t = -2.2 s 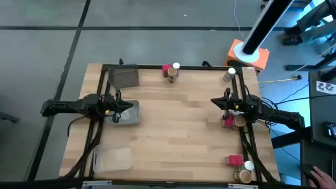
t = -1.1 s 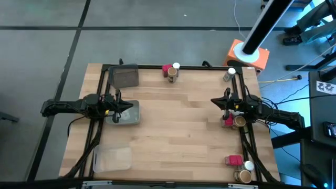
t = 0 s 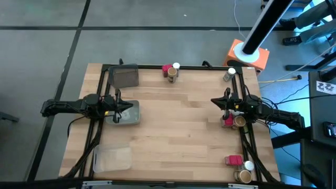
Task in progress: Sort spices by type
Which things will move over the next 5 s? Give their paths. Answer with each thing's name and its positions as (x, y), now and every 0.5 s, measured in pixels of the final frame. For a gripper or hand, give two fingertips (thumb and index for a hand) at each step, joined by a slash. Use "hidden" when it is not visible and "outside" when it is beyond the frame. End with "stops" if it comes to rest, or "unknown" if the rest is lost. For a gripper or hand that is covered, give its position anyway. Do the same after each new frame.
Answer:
hand on the right: outside outside outside outside outside (192, 187)/(197, 175) (190, 187)/(194, 176) (188, 186)/(189, 174) (185, 182)/(186, 170) stops
robot's left gripper: (133, 105)/(133, 105) (132, 102)/(132, 102) (130, 93)/(130, 94) stops
robot's right gripper: (211, 100)/(211, 100) (212, 95)/(212, 94) (213, 88)/(213, 88) (197, 75)/(197, 74) (180, 65)/(181, 63) (173, 67)/(177, 57) (172, 69)/(177, 58) (168, 73)/(171, 62) (166, 72)/(169, 61) (170, 75)/(172, 65) (170, 78)/(173, 68)

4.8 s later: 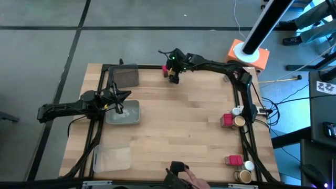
tan-lidded spice jar: (172, 75) (172, 75) (171, 74) (165, 72) (154, 68) (144, 62) (137, 61) (133, 63) (135, 71) (137, 73) (139, 74)
hand on the right: (185, 181)/(185, 168) (185, 181)/(186, 170) (184, 182)/(185, 172) (179, 184)/(179, 174) (167, 186)/(166, 176) (156, 185)/(155, 176) (150, 183)/(150, 174) (146, 181)/(144, 172) (146, 182)/(145, 173) (147, 182)/(146, 173) (149, 182)/(148, 174)
robot's right gripper: (169, 77)/(172, 67) (171, 79)/(173, 69) (170, 78)/(172, 70) (165, 74)/(167, 65) (152, 70)/(154, 61) (142, 66)/(144, 56) (137, 60)/(140, 50) (134, 65)/(137, 56) (135, 73)/(137, 64) (137, 76)/(139, 67) (138, 75)/(140, 67)

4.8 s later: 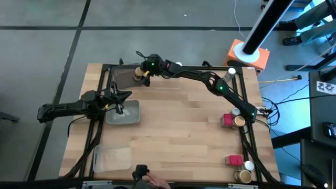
hand on the right: (148, 182)/(148, 174) (149, 182)/(149, 174) (150, 182)/(150, 173) (152, 183)/(151, 174) (159, 187)/(159, 181) outside outside outside outside outside outside
robot's left gripper: (132, 92)/(132, 93) (132, 92)/(132, 93) (132, 92)/(132, 93) (132, 92)/(132, 93) (131, 92)/(132, 92) (131, 90)/(132, 93) (133, 82)/(136, 91) (146, 71)/(151, 79) (160, 67)/(164, 76) (165, 60)/(168, 68) (167, 61)/(169, 68)
robot's right gripper: (138, 76)/(140, 68) (138, 76)/(141, 68) (139, 77)/(142, 69) (140, 78)/(143, 69) (147, 76)/(150, 66) (168, 82)/(170, 71) (176, 87)/(178, 75) (182, 85)/(185, 73) (186, 90)/(190, 80) (185, 96)/(189, 87) (185, 95)/(189, 86)

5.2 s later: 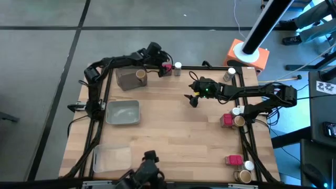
red-lidded spice tin: (167, 70) (167, 70) (167, 71) (167, 72) (166, 74) (159, 85) (148, 101) (133, 108) (123, 107) (117, 106) (117, 107)
hand on the left: (141, 173)/(143, 162) (141, 173)/(143, 162) (142, 174)/(144, 163) (142, 180)/(145, 170) outside outside outside outside outside outside outside
robot's left gripper: (167, 62)/(169, 69) (167, 63)/(169, 70) (167, 67)/(168, 73) (167, 67)/(168, 73) (166, 67)/(167, 73) (158, 83)/(160, 90) (146, 99)/(149, 106) (129, 104)/(134, 110) (120, 104)/(126, 109) (114, 103)/(120, 106) (113, 105)/(119, 108)

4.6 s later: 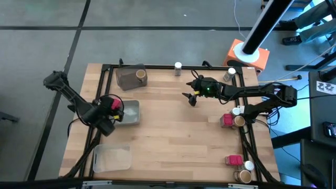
red-lidded spice tin: (117, 106) (117, 107) (117, 108) (117, 108) hidden hidden hidden hidden (118, 113) stops
robot's left gripper: (114, 104)/(120, 107) (113, 105)/(119, 107) (113, 106)/(120, 108) (113, 106)/(120, 108) (115, 107)/(121, 110) (116, 109)/(122, 112) (114, 109)/(122, 113) (115, 103)/(122, 108) (132, 101)/(137, 108) (154, 103)/(157, 111) (170, 109)/(172, 117)

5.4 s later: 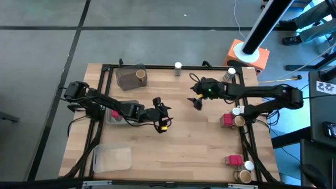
red-lidded spice tin: (227, 121) (227, 121) (227, 121) (227, 121) (226, 121) (217, 121) (214, 121) (214, 121) (214, 121) (202, 121) (191, 122)
robot's right gripper: (188, 99)/(192, 89) (209, 110)/(213, 99) (216, 118)/(222, 109) (221, 125)/(230, 118) (219, 126)/(227, 119) (210, 125)/(217, 118) (215, 120)/(224, 113) (211, 122)/(220, 116) (210, 122)/(217, 117) (203, 123)/(206, 117) (192, 125)/(193, 118)

